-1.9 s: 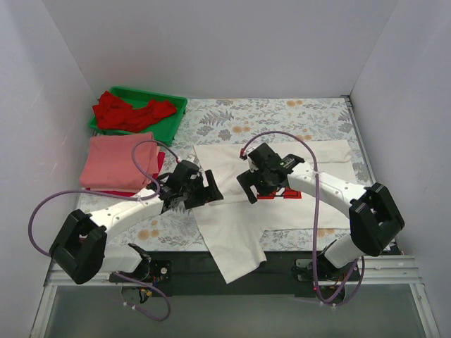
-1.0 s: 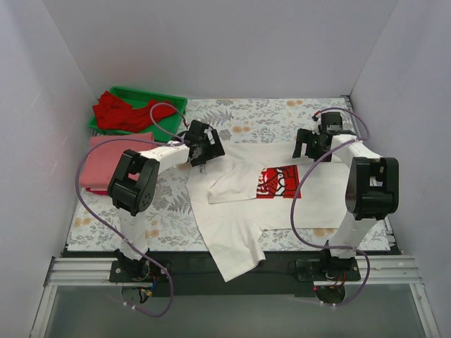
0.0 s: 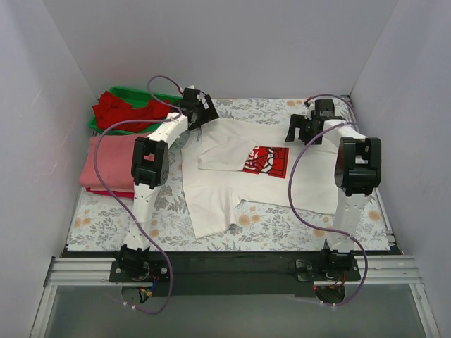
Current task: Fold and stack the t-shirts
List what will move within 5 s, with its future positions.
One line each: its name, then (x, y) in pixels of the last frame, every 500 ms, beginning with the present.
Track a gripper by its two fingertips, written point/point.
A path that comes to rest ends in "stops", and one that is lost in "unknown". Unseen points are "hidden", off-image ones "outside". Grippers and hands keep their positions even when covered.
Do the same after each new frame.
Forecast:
white t-shirt with red print: (255, 170) (255, 170) (255, 170) (255, 170) (255, 170) (255, 170) (256, 169) (257, 168) (258, 167) (259, 165) (261, 161)
robot's left gripper: (199, 126)/(217, 118) (198, 133)/(218, 126) (200, 194)/(224, 190) (187, 239)/(209, 234) (192, 238)/(204, 236) (199, 233)/(200, 232) (202, 220)/(204, 220) (207, 206)/(208, 205) (208, 197)/(209, 197) (208, 182)/(209, 182) (211, 157)/(213, 157)
robot's right gripper: (287, 140)/(305, 143) (296, 132)/(317, 135) (310, 173)/(331, 182) (313, 175)/(334, 184) (313, 177)/(334, 186) (320, 181)/(340, 193) (317, 199)/(334, 215) (320, 201)/(331, 214) (325, 210)/(325, 210) (323, 202)/(323, 202) (323, 183)/(323, 183)

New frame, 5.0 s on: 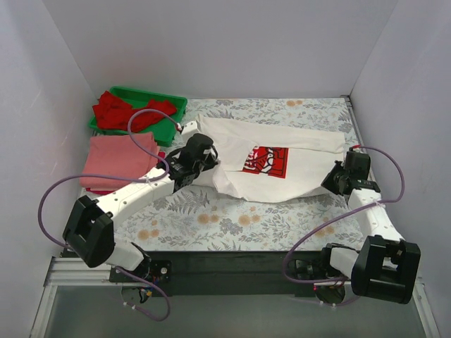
white t-shirt with red print: (261, 161) (262, 155) (263, 152) stops
robot's left gripper: (211, 157)/(213, 157) (210, 131)/(211, 131) (211, 116)/(213, 116) (211, 111)/(212, 111) (217, 107)/(218, 107) (217, 113)/(219, 113) (207, 117)/(224, 112) (201, 150)/(218, 143) (195, 157)/(211, 148) stops
robot's right gripper: (323, 183)/(323, 183) (326, 169)/(326, 169) (325, 161)/(325, 161) (328, 158)/(328, 158) (330, 161)/(330, 161) (330, 160)/(331, 161) (323, 144)/(343, 155) (241, 152)/(258, 149) (215, 146)/(231, 144) (227, 125)/(245, 125) (272, 112)/(292, 115)

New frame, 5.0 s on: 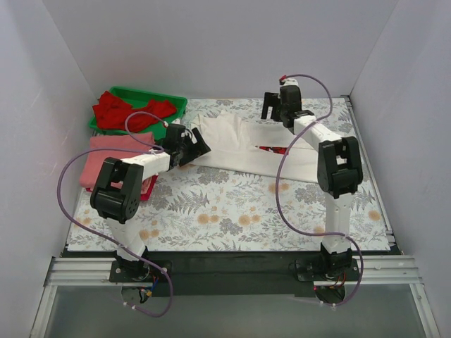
white t-shirt with red print: (263, 149) (263, 149) (263, 149) (263, 149) (263, 149) (263, 149) (263, 150) (263, 150) (257, 157) (244, 171) (237, 178)
robot's left gripper: (193, 158)/(209, 149) (206, 138)/(222, 130) (208, 147)/(224, 139) (207, 147)/(223, 140) (206, 148)/(222, 141) (206, 149)/(222, 142) (205, 149)/(222, 142) (205, 149)/(221, 142) (217, 131)/(233, 126) (223, 124)/(238, 118) (234, 122)/(246, 113)
robot's right gripper: (265, 113)/(284, 114) (290, 130)/(309, 134) (244, 133)/(253, 132) (242, 131)/(247, 131) (242, 134)/(243, 134) (245, 133)/(245, 133) (252, 134)/(252, 134) (263, 127)/(281, 129) (304, 138)/(320, 146) (284, 174)/(301, 181) (241, 226)/(258, 224)

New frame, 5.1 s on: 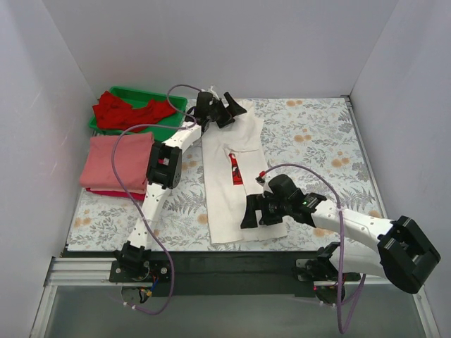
robot's left gripper: (235, 122)/(247, 113) (252, 120)/(264, 111) (238, 98)/(257, 93) (200, 202)/(220, 196) (198, 212)/(218, 205) (199, 224)/(219, 217) (210, 233)/(216, 231) (211, 236)/(213, 235) (209, 237)/(211, 237) stops
robot's right gripper: (241, 226)/(258, 223) (247, 205)/(266, 201) (243, 205)/(262, 200) (245, 242)/(257, 235) (251, 244)/(255, 241) (253, 241)/(253, 241) (248, 239)/(248, 239) (237, 241)/(237, 241) (230, 247)/(239, 241) (253, 240)/(265, 236) (267, 250)/(267, 250)

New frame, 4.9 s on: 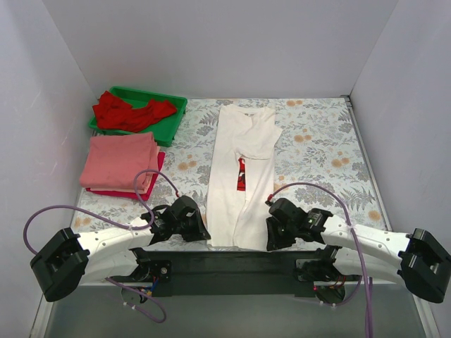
white t-shirt with red print: (243, 177) (244, 182) (245, 172) (245, 163) (246, 157) stops
robot's left gripper: (209, 238)/(210, 237) (210, 237)/(212, 237) (222, 203)/(223, 202) (221, 165)/(222, 165) (221, 157)/(222, 156) (220, 154)/(221, 153) (212, 154)/(229, 146) (201, 171)/(218, 162) (197, 188)/(214, 178) (200, 193)/(213, 185) (205, 191)/(212, 188)
robot's right gripper: (267, 249)/(270, 248) (267, 252)/(267, 252) (263, 213)/(263, 213) (268, 184)/(268, 184) (270, 174)/(270, 174) (270, 166)/(270, 166) (263, 157)/(281, 159) (237, 171)/(253, 170) (241, 146)/(258, 145) (266, 176)/(283, 177) (266, 200)/(278, 202)

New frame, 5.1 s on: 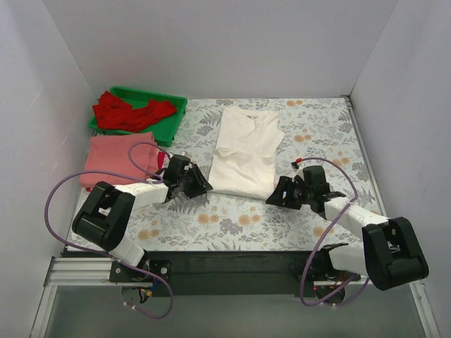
white t-shirt with red print: (245, 154) (245, 154) (245, 170) (245, 180) (244, 174) (244, 169) (244, 165) (245, 163) (246, 163) (246, 163) (240, 160)
robot's left gripper: (206, 191)/(212, 188) (210, 191)/(211, 190) (207, 204)/(208, 203) (203, 204)/(204, 204) (204, 170)/(205, 170) (206, 148)/(207, 147) (210, 136)/(211, 136) (214, 135)/(215, 134) (206, 139)/(224, 131) (210, 145)/(227, 136) (201, 151)/(220, 142)
robot's right gripper: (266, 201)/(278, 203) (269, 199)/(270, 200) (271, 215)/(271, 215) (274, 218)/(274, 218) (278, 187)/(278, 187) (280, 165)/(280, 165) (279, 148)/(279, 148) (276, 146)/(276, 146) (277, 138)/(291, 147) (257, 140)/(272, 145) (260, 154)/(276, 161)

